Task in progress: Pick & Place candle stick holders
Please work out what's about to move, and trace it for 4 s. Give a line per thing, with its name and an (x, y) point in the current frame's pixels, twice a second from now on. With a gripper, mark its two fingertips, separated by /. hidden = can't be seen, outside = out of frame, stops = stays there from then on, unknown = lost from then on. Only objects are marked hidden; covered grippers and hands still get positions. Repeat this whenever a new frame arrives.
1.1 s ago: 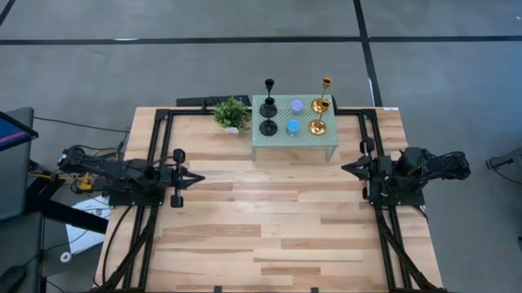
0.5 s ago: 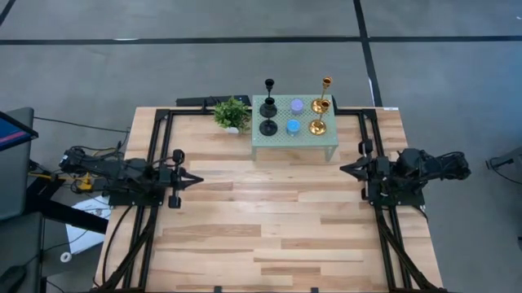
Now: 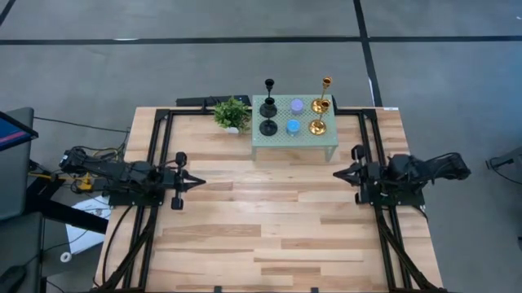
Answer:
robot's left gripper: (206, 182)/(206, 182) (206, 182)/(206, 182) (207, 183)/(207, 183) (207, 190)/(207, 190) (205, 200)/(205, 200) (205, 199)/(205, 200) (204, 207)/(204, 207) stops
robot's right gripper: (334, 173)/(334, 173) (332, 189)/(332, 189) (332, 193)/(332, 193) (332, 193)/(332, 193) (330, 187)/(330, 187) stops

